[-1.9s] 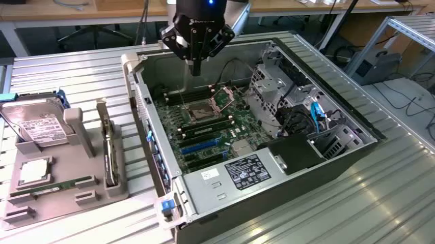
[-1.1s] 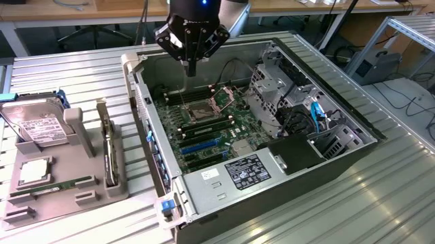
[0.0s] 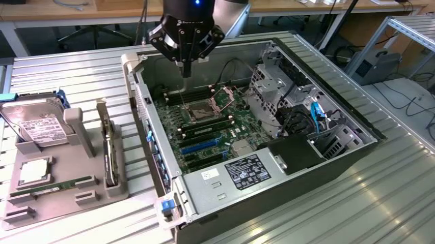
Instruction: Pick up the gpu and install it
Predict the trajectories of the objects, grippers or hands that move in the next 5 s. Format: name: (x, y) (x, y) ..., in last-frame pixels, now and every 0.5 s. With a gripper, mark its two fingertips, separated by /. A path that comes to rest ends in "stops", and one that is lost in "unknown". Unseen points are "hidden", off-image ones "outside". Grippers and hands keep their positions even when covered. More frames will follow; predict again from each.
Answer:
gripper: (186, 75)/(185, 75) (184, 75)/(184, 75) (181, 75)/(181, 75) (180, 76)/(179, 76) (178, 76)/(177, 76) (176, 76)/(175, 76) (174, 77)/(174, 77) (171, 77)/(171, 77) (169, 77)/(169, 77) (168, 78)/(167, 78) (165, 78)/(165, 78)

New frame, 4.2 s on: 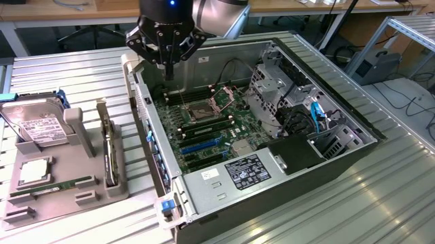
gripper: (169, 77)/(168, 78) (167, 78)/(167, 78) (164, 78)/(164, 78) (162, 79)/(162, 79) (160, 79)/(160, 79) (158, 79)/(158, 79) (155, 80)/(155, 80) (153, 80)/(152, 80) (151, 81)/(150, 81) (148, 81)/(148, 81) (146, 81)/(146, 81)

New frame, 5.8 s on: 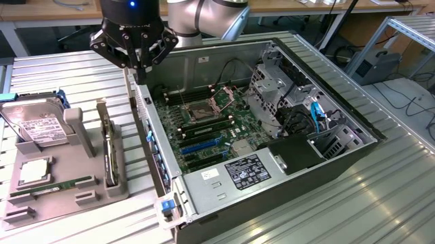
gripper: (143, 82)/(143, 82) (140, 82)/(140, 82) (138, 83)/(138, 83) (135, 83)/(135, 83) (132, 84)/(132, 84) (129, 84)/(129, 84) (126, 85)/(126, 85) (124, 85)/(124, 85) (121, 86)/(121, 86) (119, 86)/(119, 86) (117, 86)/(117, 86)

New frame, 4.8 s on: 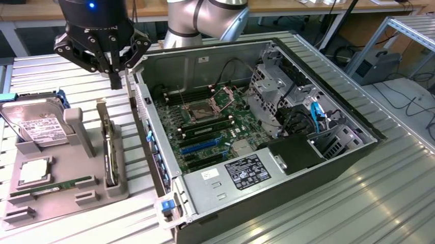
gripper: (118, 86)/(118, 86) (114, 87)/(114, 87) (107, 88)/(107, 88) (105, 89)/(105, 89) (103, 89)/(102, 89) (100, 89)/(100, 89) (98, 90)/(97, 90) (94, 90)/(94, 91) (92, 91)/(92, 91) (90, 91)/(90, 91) (88, 92)/(87, 92)

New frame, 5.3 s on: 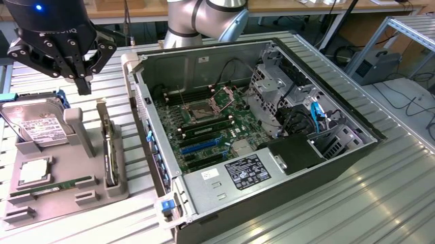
gripper: (87, 92)/(86, 92) (85, 92)/(85, 92) (83, 93)/(83, 93) (81, 93)/(80, 93) (77, 94)/(77, 94) (74, 95)/(73, 95) (73, 97)/(73, 97) (73, 99)/(73, 99) stops

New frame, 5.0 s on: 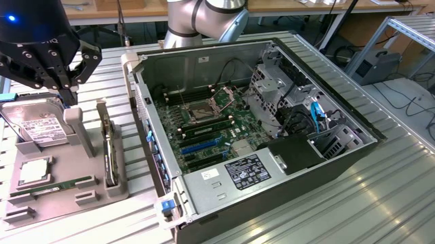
gripper: (73, 102)/(73, 102) (73, 103)/(73, 103) (73, 104)/(73, 104) (74, 105)/(73, 105) (74, 107)/(73, 107) (74, 108)/(73, 108) (74, 110)/(74, 110) (74, 111)/(74, 111) (74, 113)/(74, 113) (75, 114)/(74, 115) (75, 117)/(74, 117)

